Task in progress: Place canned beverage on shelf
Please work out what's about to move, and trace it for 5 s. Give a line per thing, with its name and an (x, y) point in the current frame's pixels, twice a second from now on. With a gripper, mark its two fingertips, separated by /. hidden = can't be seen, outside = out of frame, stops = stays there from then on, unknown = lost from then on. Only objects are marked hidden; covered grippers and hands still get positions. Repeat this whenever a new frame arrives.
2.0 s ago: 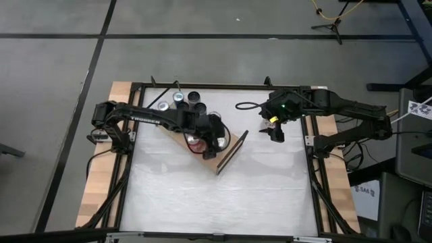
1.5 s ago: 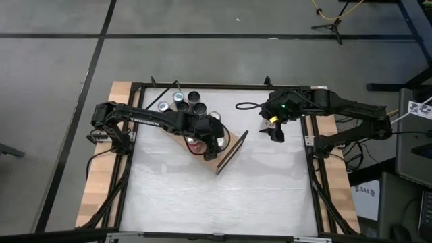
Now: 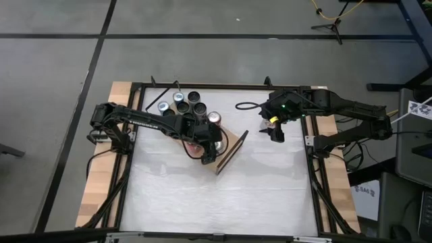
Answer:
silver beverage can: (269, 122) (269, 122) (269, 122) (269, 122) (269, 122) (269, 122) (269, 122) (269, 122) (269, 122) (266, 119) (256, 108)
robot's left gripper: (215, 138)/(218, 152) (215, 137)/(218, 153) (212, 131)/(215, 148) (198, 115)/(202, 133) (181, 117)/(186, 135) (169, 116)/(172, 132) (159, 113)/(160, 130) (159, 115)/(161, 132) (159, 115)/(161, 132) (161, 116)/(163, 133) (165, 119)/(168, 136)
robot's right gripper: (259, 131)/(259, 115) (260, 131)/(260, 115) (264, 124)/(266, 109) (269, 120)/(271, 106) (268, 122)/(270, 108) (270, 118)/(273, 104) (271, 123)/(274, 110) (269, 121)/(274, 107) (268, 123)/(272, 112) (267, 123)/(270, 113) (258, 111)/(260, 100)

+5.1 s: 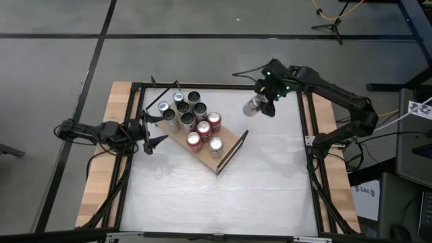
silver beverage can: (253, 106) (237, 117) (231, 129) (230, 132) (228, 135) stops
robot's right gripper: (256, 109)/(258, 98) (240, 120)/(238, 108) (236, 132)/(232, 120) (234, 136)/(229, 125) (233, 141)/(227, 129) (232, 142)/(226, 130) (232, 142)/(225, 130) (232, 143)/(225, 129) (230, 139)/(223, 124) (235, 132)/(228, 115) (255, 123)/(251, 104)

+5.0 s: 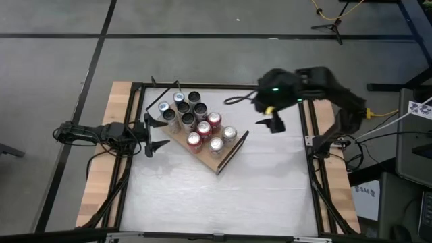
robot's right gripper: (255, 123)/(251, 104) (267, 124)/(266, 105) (276, 126)/(278, 109) (277, 131)/(277, 117) (270, 132)/(270, 128) (270, 130)/(270, 129) (268, 133)/(268, 132) (272, 132)/(272, 131) (271, 127)/(271, 126) stops

